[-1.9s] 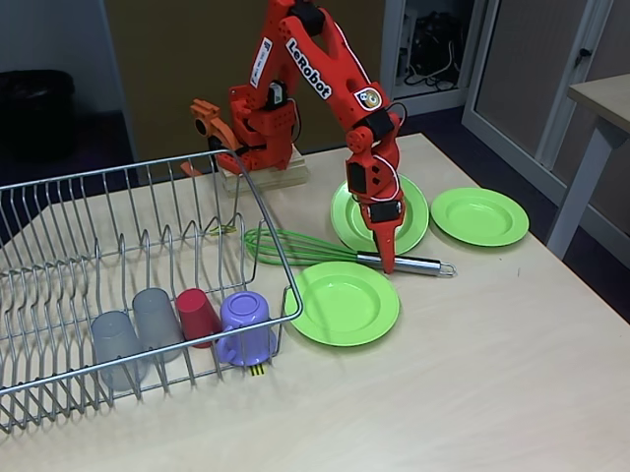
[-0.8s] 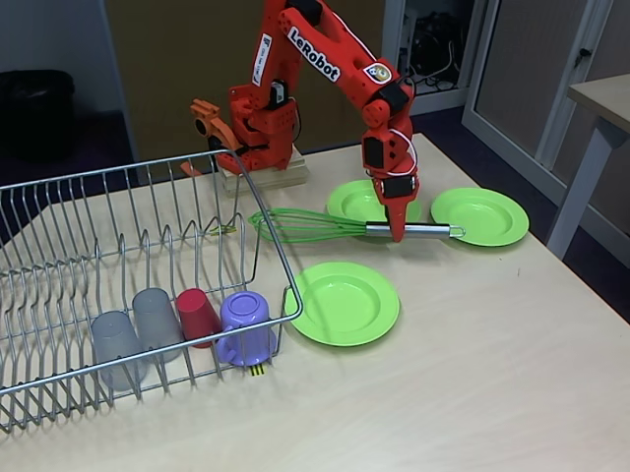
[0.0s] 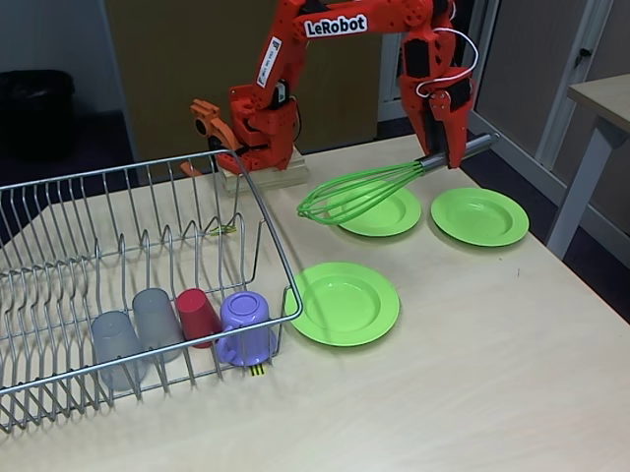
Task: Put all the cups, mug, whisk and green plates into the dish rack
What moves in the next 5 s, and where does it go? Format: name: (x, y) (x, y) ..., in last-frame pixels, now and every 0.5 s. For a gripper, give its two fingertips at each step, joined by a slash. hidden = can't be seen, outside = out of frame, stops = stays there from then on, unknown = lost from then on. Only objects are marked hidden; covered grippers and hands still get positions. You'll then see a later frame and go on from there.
green whisk with metal handle: (389, 184) (222, 178) (103, 212) (104, 288) (117, 315) (122, 333) stops
translucent gray cup: (157, 325) (157, 325) (157, 325) (157, 325) (157, 328) (154, 340) stops
small red cup: (199, 318) (199, 318) (199, 318) (199, 318) (198, 323) (197, 330) stops
gripper: (439, 165)/(445, 167) (288, 170)/(293, 172) (155, 212)/(157, 216) (162, 273)/(164, 278) (175, 284)/(181, 295) (178, 282)/(188, 300) (176, 252)/(184, 263) (268, 204)/(281, 215) (315, 229)/(327, 250) (324, 261)/(335, 283) (324, 274)/(333, 293)

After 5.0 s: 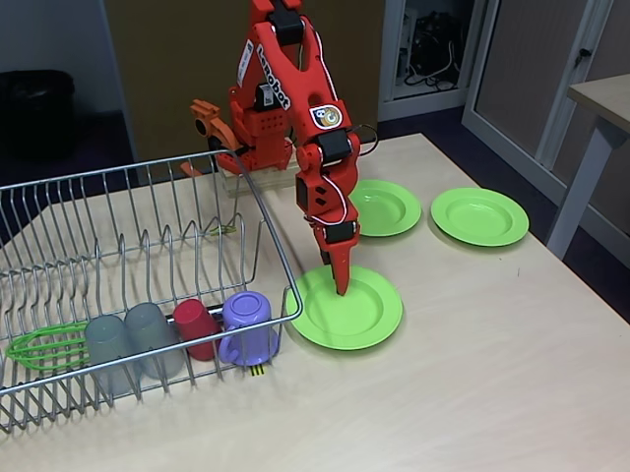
green plate: (345, 307) (356, 324) (367, 290) (380, 248) (391, 204) (338, 193) (243, 204) (148, 215) (124, 233) (120, 244) (114, 241)
gripper: (324, 274)/(333, 293) (327, 291)/(330, 296) (348, 256)/(349, 258) (376, 212)/(377, 212) (388, 166)/(388, 166) (328, 130)/(328, 130) (175, 148)/(175, 148) (136, 172)/(136, 172) (127, 189)/(127, 189) (109, 205)/(109, 205) (87, 203)/(87, 203)

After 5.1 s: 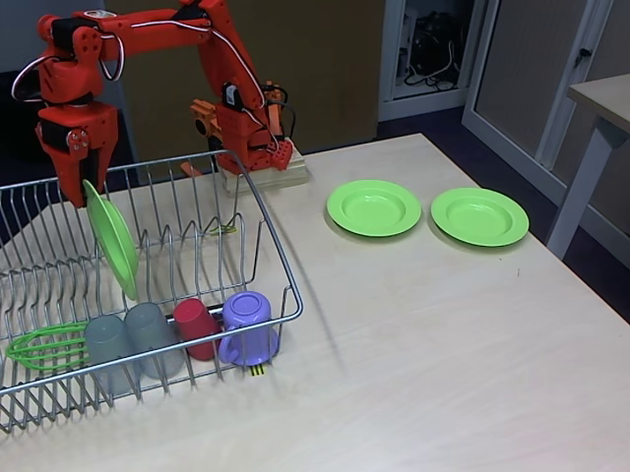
green plate: (112, 240) (111, 239) (112, 248) stops
gripper: (87, 203)/(87, 203) (97, 198)/(97, 198) (114, 201)/(114, 201) (125, 196)/(112, 207) (218, 156)/(216, 158) (336, 171)/(336, 171) (377, 195)/(373, 209) (377, 213)/(370, 232) (371, 229)/(364, 247) (368, 235)/(366, 239) (365, 214)/(365, 217)

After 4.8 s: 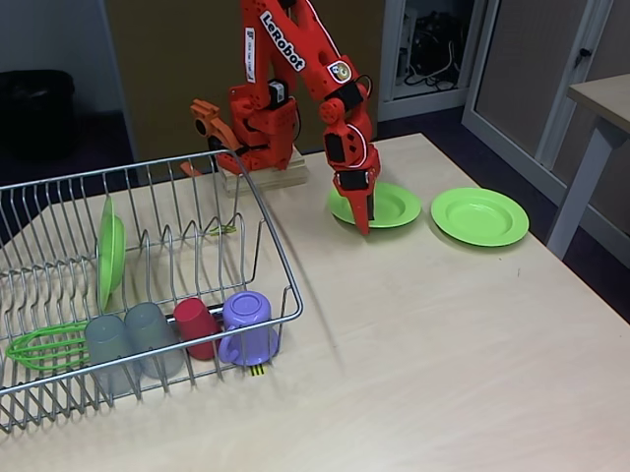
green plate: (374, 205) (369, 198) (367, 191) (369, 181) (352, 163) (297, 162) (230, 192) (162, 221) (160, 244) stops
gripper: (368, 227)/(367, 230) (371, 198)/(371, 198) (377, 165)/(377, 165) (383, 148)/(383, 148) (367, 125)/(367, 125) (291, 105)/(291, 105) (184, 148)/(184, 148) (148, 180)/(148, 180) (151, 195)/(151, 195) (149, 194)/(149, 194) (143, 211)/(143, 211)

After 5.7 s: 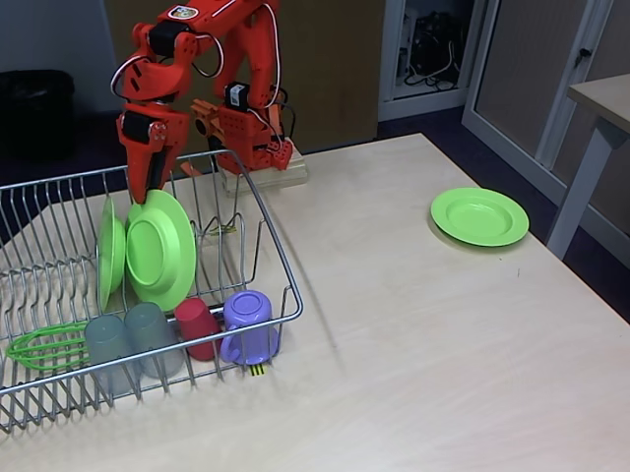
green plate: (160, 250) (147, 241) (143, 247) (149, 252) stops
green plate: (479, 216) (479, 216) (479, 216) (479, 216) (479, 216) (479, 216) (479, 216) (479, 216) (476, 215) (449, 206) (416, 195)
gripper: (146, 204)/(146, 204) (145, 188)/(144, 188) (150, 203)/(138, 205) (199, 180)/(192, 177) (342, 181)/(343, 182) (429, 192)/(430, 206) (464, 212)/(456, 235) (473, 224)/(461, 247) (452, 232)/(447, 240) (442, 213)/(441, 216) (412, 186)/(412, 186)

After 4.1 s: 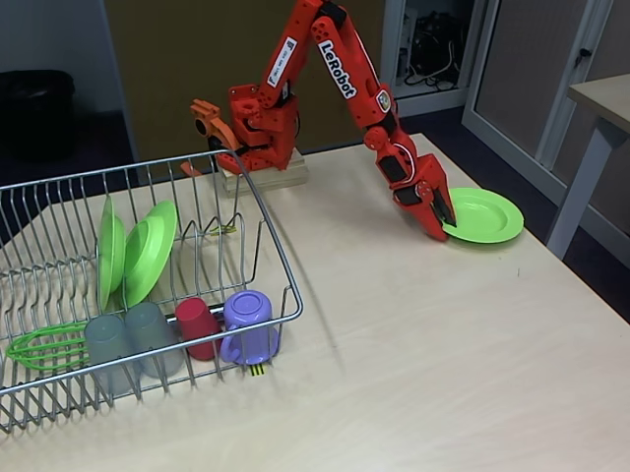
green plate: (475, 214) (443, 204) (410, 193) (380, 169) (337, 141) (244, 170) (216, 202) (206, 222) (195, 237) (195, 241) (198, 243)
gripper: (451, 230)/(448, 235) (435, 208)/(434, 209) (407, 181)/(407, 181) (396, 147)/(396, 147) (347, 92)/(347, 92) (243, 139)/(242, 138) (213, 166)/(212, 166) (211, 187)/(211, 187) (194, 211)/(194, 211) (233, 210)/(227, 208) (299, 194)/(301, 188)

